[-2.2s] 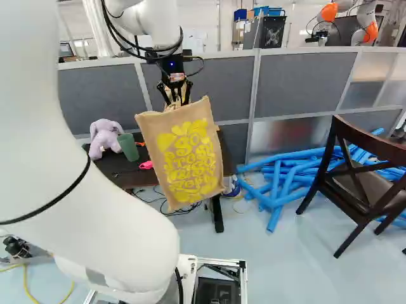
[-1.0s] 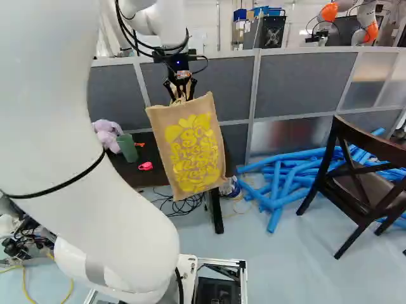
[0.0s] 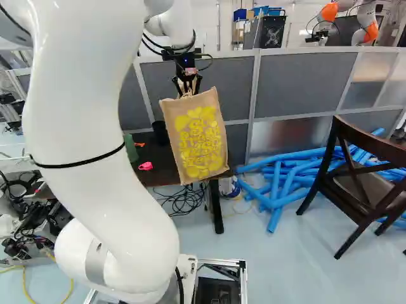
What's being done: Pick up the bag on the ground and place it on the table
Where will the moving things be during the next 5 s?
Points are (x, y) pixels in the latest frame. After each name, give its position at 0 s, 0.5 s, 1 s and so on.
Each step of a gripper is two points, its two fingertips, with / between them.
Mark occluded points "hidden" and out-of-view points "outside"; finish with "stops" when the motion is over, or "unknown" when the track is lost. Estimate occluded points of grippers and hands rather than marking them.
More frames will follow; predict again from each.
burlap bag with yellow print: (195, 134) (200, 134) (206, 134) (204, 131) (201, 131) (203, 134) (201, 137) stops
black gripper with orange fingertips: (188, 105)/(192, 104) (192, 106)/(197, 105) (199, 108)/(202, 107) (201, 106)/(205, 105) (204, 107)/(208, 106) (204, 111)/(208, 110) (203, 114)/(207, 114) (199, 117)/(211, 115) (193, 118)/(216, 116) (190, 116)/(217, 114) (189, 112)/(216, 110)

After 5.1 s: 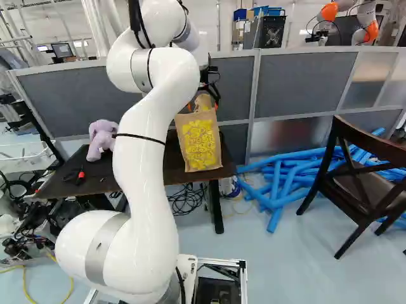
burlap bag with yellow print: (199, 138) (199, 138) (199, 138) (199, 138) (199, 138) (201, 135) (202, 131) (205, 127) (207, 122) (209, 119) (210, 117)
black gripper with orange fingertips: (189, 111)/(216, 109) (188, 106)/(215, 104) (185, 101)/(214, 99) (185, 99)/(214, 97) stops

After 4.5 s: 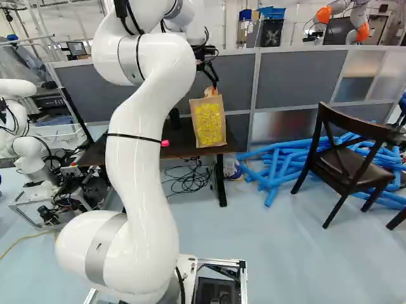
black gripper with orange fingertips: (184, 96)/(213, 94) (184, 96)/(213, 94) (184, 96)/(213, 94) (184, 97)/(214, 95) (185, 99)/(214, 96) (186, 101)/(214, 99) (186, 106)/(213, 104) (185, 111)/(213, 109) (184, 118)/(211, 115) (181, 125)/(210, 122) (178, 132)/(208, 129)

